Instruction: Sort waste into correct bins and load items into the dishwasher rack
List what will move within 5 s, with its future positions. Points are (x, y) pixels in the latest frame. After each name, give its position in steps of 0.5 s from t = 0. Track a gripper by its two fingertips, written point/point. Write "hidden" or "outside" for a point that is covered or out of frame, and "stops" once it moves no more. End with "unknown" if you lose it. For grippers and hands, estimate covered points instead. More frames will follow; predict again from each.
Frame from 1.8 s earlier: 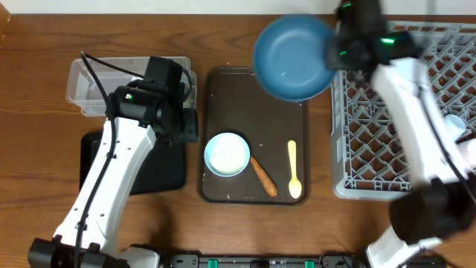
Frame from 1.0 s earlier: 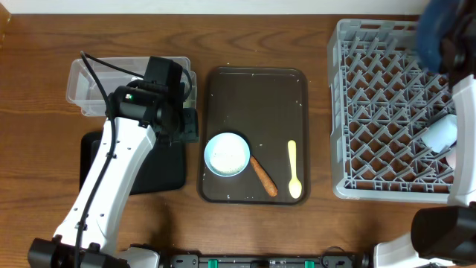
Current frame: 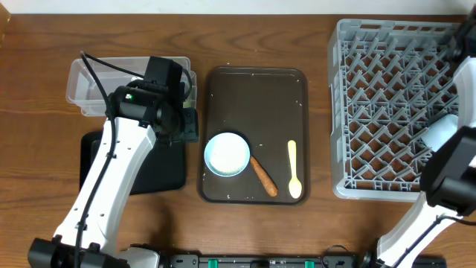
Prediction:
dark blue plate: hidden (463, 69) hidden hidden (463, 69) (459, 71) (440, 78) (436, 80) stops
robot's right gripper: outside outside (456, 76)/outside (418, 49)/(458, 50) (319, 99)/(347, 94) (284, 163)/(308, 159) (281, 195)/(305, 192) (280, 189)/(302, 188) (287, 190)/(303, 190) (289, 187)/(301, 186) (290, 186)/(300, 186)

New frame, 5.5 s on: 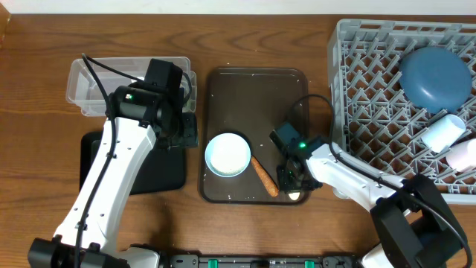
yellow spoon: (294, 171) (317, 132) (351, 132) (355, 140) (350, 145) stops
light blue bowl: (228, 155) (228, 155) (228, 155) (228, 155) (228, 155) (228, 155) (228, 155) (228, 155) (228, 153) (228, 150) (207, 142)
white rice: (228, 156) (228, 156) (228, 156) (228, 156) (228, 156) (228, 156) (228, 156) (228, 156) (228, 155) (228, 153) (208, 144)
robot's left gripper: (175, 140)/(194, 139) (175, 140)/(194, 139) (175, 140)/(194, 139) (175, 140)/(194, 139) (175, 140)/(194, 138) (206, 132)/(225, 133) (238, 145)/(255, 148) (244, 153)/(255, 155) (252, 157)/(258, 158) (246, 159)/(247, 159) (226, 144)/(227, 145)
robot's right gripper: (289, 188)/(297, 187) (308, 145)/(317, 145) (353, 144)/(362, 144) (351, 151)/(363, 151) (349, 150)/(369, 152) (352, 142)/(387, 146) stops

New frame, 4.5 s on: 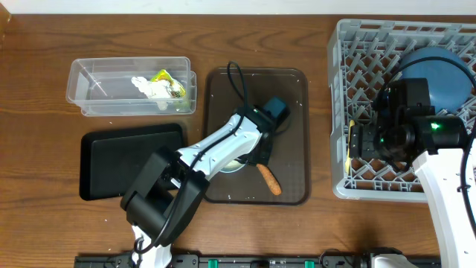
light blue bowl: (228, 150) (207, 142) (160, 138) (155, 137) (149, 136) (147, 135) (147, 136) (145, 133) (150, 134) (186, 131) (246, 127)
white rice: (228, 153) (208, 144) (161, 141) (154, 150) (147, 159) (144, 163) stops
robot's left gripper: (246, 159)/(247, 159) (226, 144)/(227, 145) (179, 130)/(180, 130) (156, 140)/(157, 139) (144, 130)/(144, 130) (142, 126)/(142, 126) (142, 128)/(142, 127) (140, 124)/(140, 124) (140, 125)/(140, 125) (192, 126)/(192, 126) (263, 127)/(264, 127)

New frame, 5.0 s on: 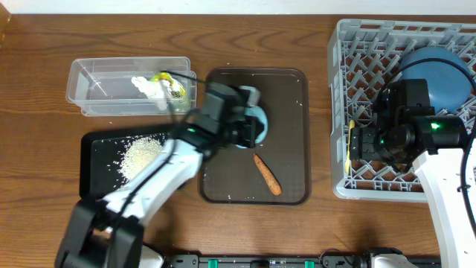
light blue bowl: (246, 127) (271, 139) (280, 131) (281, 127) (292, 115) (332, 91) hidden (428, 94) (408, 94) hidden hidden
robot's left gripper: (263, 127)/(264, 127) (265, 132)/(279, 135) (209, 153)/(227, 152) (197, 160)/(216, 158) stops
robot's right gripper: (351, 145)/(387, 149) (349, 142)/(385, 146) (312, 115)/(343, 114) (289, 128)/(307, 129) (297, 140)/(297, 140) (368, 89)/(368, 89) (458, 90)/(458, 90) (438, 101)/(438, 101) (415, 103)/(418, 103) (387, 134)/(399, 133) (360, 114)/(401, 121)

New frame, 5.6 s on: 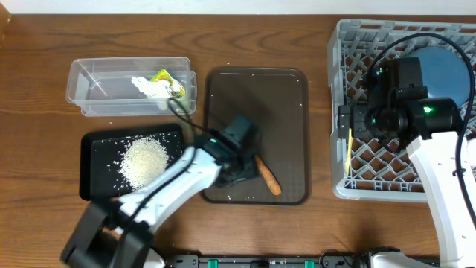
orange carrot: (268, 175) (268, 175) (261, 178) (216, 164) (144, 151) (120, 166) (122, 173) stops
robot's left gripper: (233, 177)/(255, 171) (257, 182)/(277, 178) (258, 183)/(265, 182) (213, 170)/(219, 168) (143, 156)/(148, 151) (122, 170)/(127, 166) (121, 176)/(132, 166) (131, 165)/(146, 153) (144, 167)/(161, 156) stops
robot's right gripper: (339, 120)/(380, 122) (339, 121)/(379, 123) (339, 121)/(379, 123) (339, 122)/(379, 123) (339, 122)/(379, 123) (339, 122)/(379, 124) (340, 122)/(378, 123) (317, 132)/(317, 132) (288, 173)/(288, 173) (294, 180)/(294, 180) (300, 178)/(300, 178)

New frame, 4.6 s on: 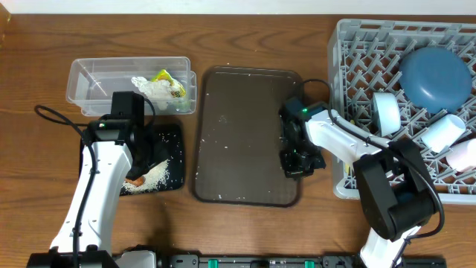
robot's left gripper: (144, 167)/(161, 156) (143, 167)/(161, 156) (152, 159)/(177, 152) (153, 152)/(187, 150) (137, 162)/(173, 159) (127, 180)/(168, 177) stops
robot's right gripper: (297, 179)/(297, 179) (299, 178)/(299, 178) (293, 131)/(318, 131) (346, 133)/(384, 141) (370, 138)/(414, 147) (372, 160)/(416, 170) (369, 169)/(412, 181) (369, 170)/(412, 181) (363, 162)/(407, 166) (354, 148)/(395, 149) (343, 152)/(382, 152)

